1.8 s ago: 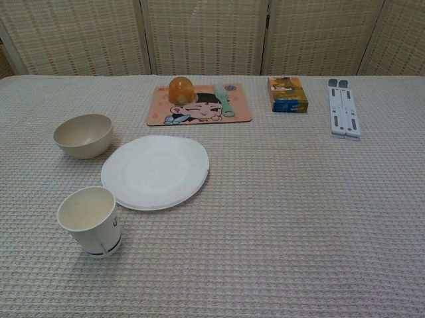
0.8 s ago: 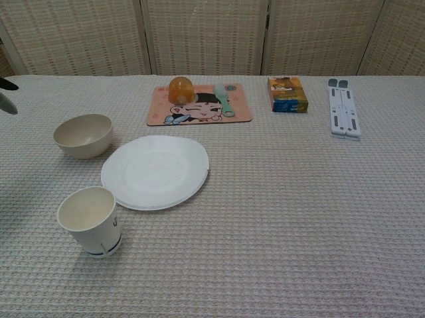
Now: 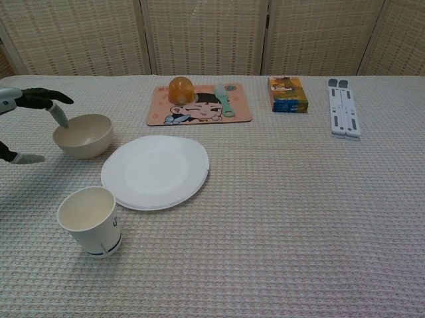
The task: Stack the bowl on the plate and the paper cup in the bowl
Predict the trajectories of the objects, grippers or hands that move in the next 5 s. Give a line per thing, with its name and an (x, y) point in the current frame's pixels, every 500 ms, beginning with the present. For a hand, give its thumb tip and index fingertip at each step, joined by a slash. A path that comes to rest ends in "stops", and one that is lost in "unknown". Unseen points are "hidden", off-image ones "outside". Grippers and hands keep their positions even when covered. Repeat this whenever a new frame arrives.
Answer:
beige bowl: (84, 136) (84, 136) (84, 136) (84, 136) (84, 136) (79, 133) (73, 126) (83, 122) (103, 123) (130, 133) (149, 146)
five-fingered robot hand: (43, 159)/(67, 127) (57, 154)/(76, 129) (62, 152)/(73, 137) (66, 151)/(74, 141) (68, 152)/(69, 145) (70, 152)/(67, 143) (70, 148)/(65, 138) (76, 147)/(71, 137) (96, 152)/(90, 142) (121, 161)/(117, 152) (139, 172)/(135, 164)

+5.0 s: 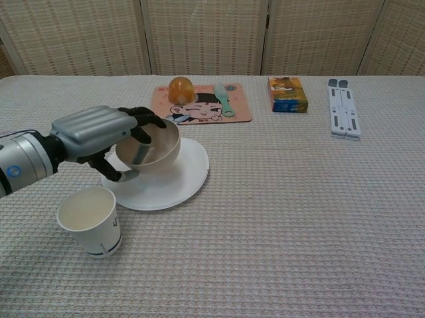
beige bowl: (149, 146) (143, 152) (144, 155) stops
five-fingered robot hand: (139, 172)/(135, 164) (133, 177)/(130, 170) (134, 182)/(136, 168) (126, 174)/(144, 145) (97, 140)/(124, 98) (29, 169)/(59, 112) (0, 211)/(36, 144) (14, 239)/(66, 166) (39, 247)/(100, 175) (57, 246)/(115, 182) (66, 246)/(120, 189)

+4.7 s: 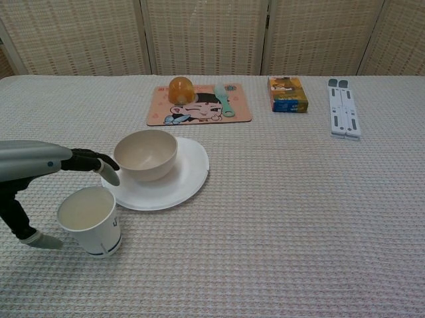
white paper cup: (92, 221) (92, 221) (92, 221) (90, 217) (77, 200) (89, 151) (113, 131) (135, 127) (148, 132) (151, 142) (148, 145)
five-fingered robot hand: (62, 245)/(118, 185) (68, 246)/(121, 191) (81, 243)/(126, 198) (81, 239)/(117, 202) (69, 223)/(104, 186) (82, 171)/(114, 137) (107, 147)/(136, 116) (130, 140)/(156, 113) (143, 144)/(167, 119) (149, 156)/(171, 132) (148, 159)/(179, 125)

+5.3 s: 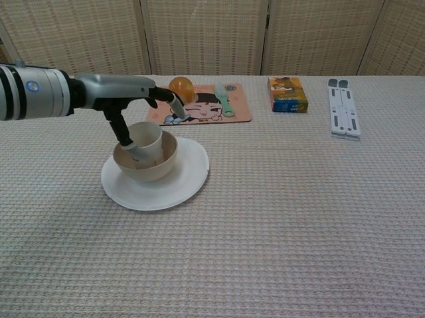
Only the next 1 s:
five-fingered robot hand: (147, 159)/(184, 119) (82, 129)/(122, 64) outside

